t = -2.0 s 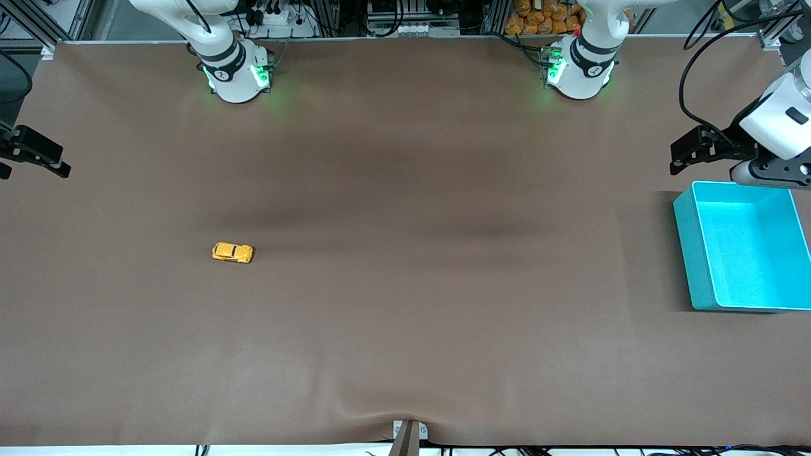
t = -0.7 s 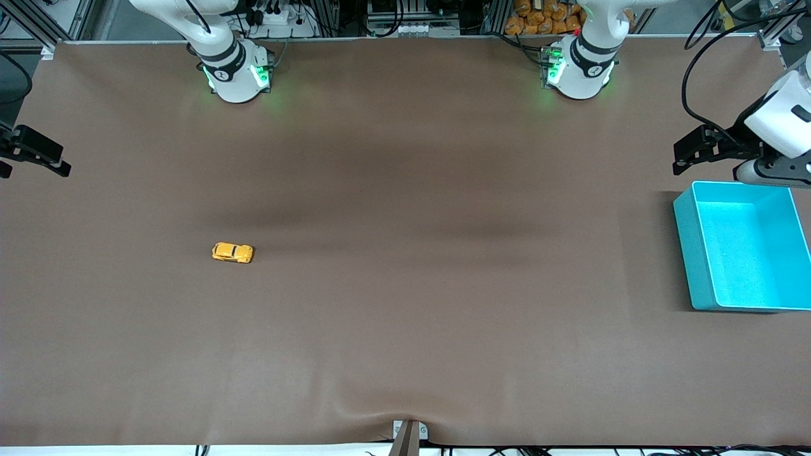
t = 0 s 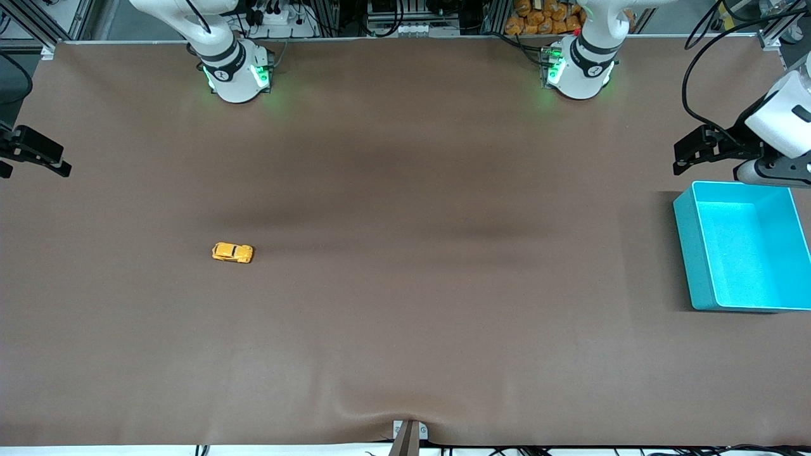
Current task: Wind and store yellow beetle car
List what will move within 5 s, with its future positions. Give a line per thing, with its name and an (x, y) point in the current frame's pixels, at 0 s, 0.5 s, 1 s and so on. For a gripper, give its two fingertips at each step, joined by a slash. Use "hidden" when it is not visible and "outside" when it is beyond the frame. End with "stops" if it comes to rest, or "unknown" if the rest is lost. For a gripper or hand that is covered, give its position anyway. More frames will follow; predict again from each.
robot's right gripper: (12, 173)/(67, 172) (21, 173)/(75, 169) (80, 193)/(129, 184) (140, 222)/(184, 207) (174, 243)/(210, 222) (200, 242)/(229, 218) (213, 243)/(236, 215) (223, 250)/(239, 221) (222, 257)/(232, 226) (220, 260)/(228, 233) (225, 258)/(231, 237)

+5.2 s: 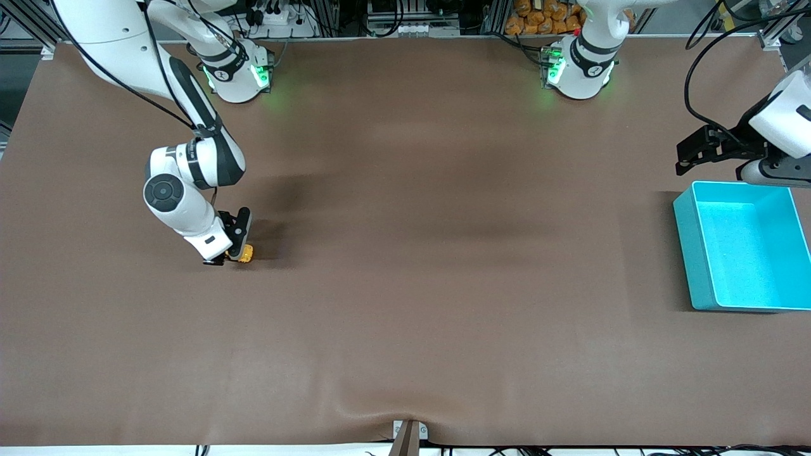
yellow beetle toy car: (233, 252) (233, 252) (231, 252) (225, 252) (217, 252) (204, 252) (192, 252) (180, 251) stops
robot's right gripper: (225, 259)/(231, 240) (226, 257)/(230, 243) (224, 257)/(228, 243) (217, 258)/(221, 243) (209, 258)/(213, 244) (199, 258)/(202, 243) (181, 256)/(185, 242) (170, 255)/(175, 241) (166, 254)/(171, 240) (164, 254)/(168, 240) (155, 259)/(161, 242)

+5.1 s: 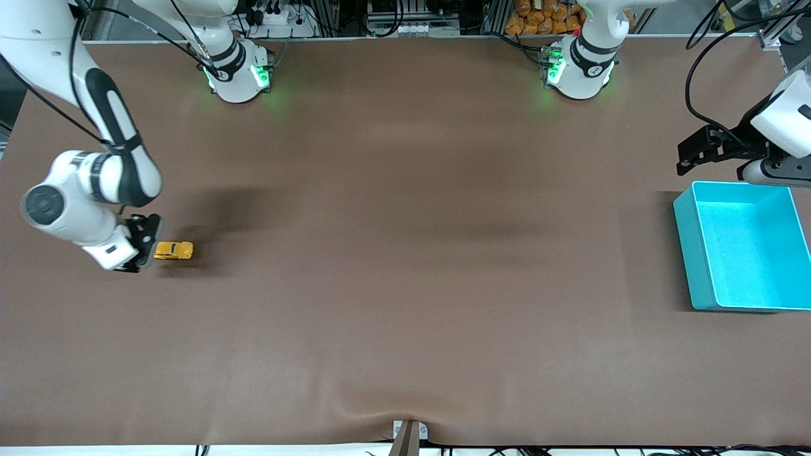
yellow beetle toy car: (174, 251) (295, 248) (430, 242) (585, 228) (654, 218) stops
robot's left gripper: (681, 171)/(736, 175) (681, 171)/(736, 175) (681, 171)/(736, 175) (681, 171)/(739, 175) (670, 175)/(727, 180) (646, 195)/(698, 201) (633, 221)/(679, 222) (661, 226)/(703, 221) (662, 227)/(701, 215) (632, 229)/(664, 206) (631, 220)/(654, 189)
robot's right gripper: (145, 264)/(152, 241) (107, 266)/(119, 231) (91, 254)/(104, 219) (81, 249)/(96, 214) (54, 251)/(72, 214) (32, 259)/(59, 220) (24, 240)/(61, 206) outside/(32, 199) outside/(24, 204) outside/(12, 197) outside/(1, 190)

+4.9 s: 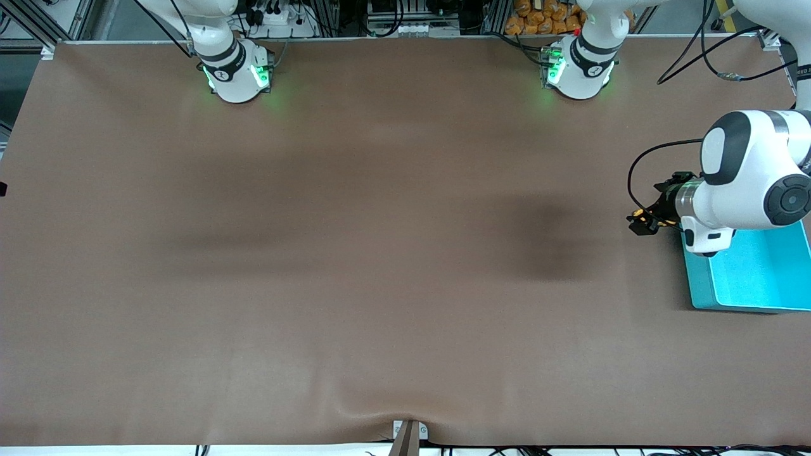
yellow beetle toy car: (654, 218) (654, 218) (654, 218) (654, 218) (654, 218) (654, 218) (654, 218) (651, 220) (645, 232) (659, 241) (682, 243)
robot's left gripper: (631, 219)/(655, 189) (629, 235)/(643, 202) (644, 243)/(645, 212) (651, 239)/(648, 208) (671, 230)/(666, 200) (663, 229)/(660, 199) (653, 231)/(650, 204) (650, 228)/(648, 212) (631, 237)/(632, 221) (656, 251)/(661, 235) (680, 247)/(692, 233)
robot's right gripper: outside/(2, 192) outside/(6, 173) outside/(16, 169) outside/(32, 169) outside/(38, 168) outside/(52, 169) outside/(52, 170) outside/(50, 170) stops

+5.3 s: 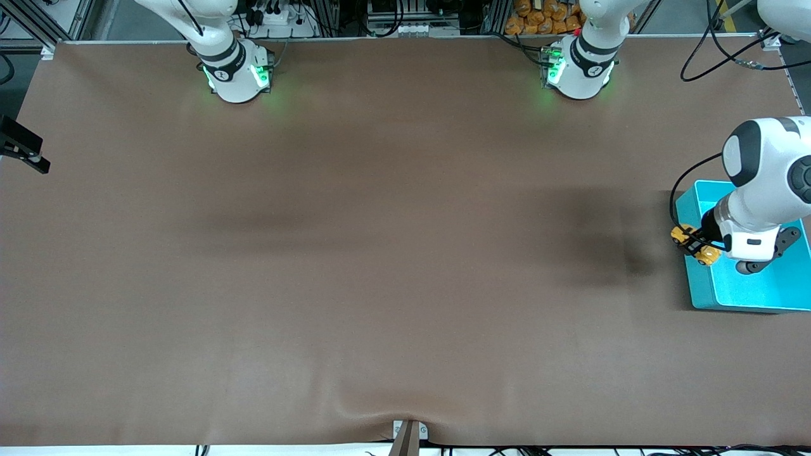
yellow beetle toy car: (696, 244) (724, 245) (753, 246) (777, 239) (781, 244) (766, 254) (748, 258) (741, 257) (736, 256) stops
robot's left gripper: (683, 248)/(697, 235) (714, 249)/(732, 241) (737, 244)/(758, 237) (765, 232)/(788, 227) (762, 242)/(784, 239) (751, 251)/(771, 250) (735, 255)/(754, 254) (729, 252)/(748, 252) (722, 249)/(741, 250) (721, 249)/(740, 250) (722, 251)/(757, 253)

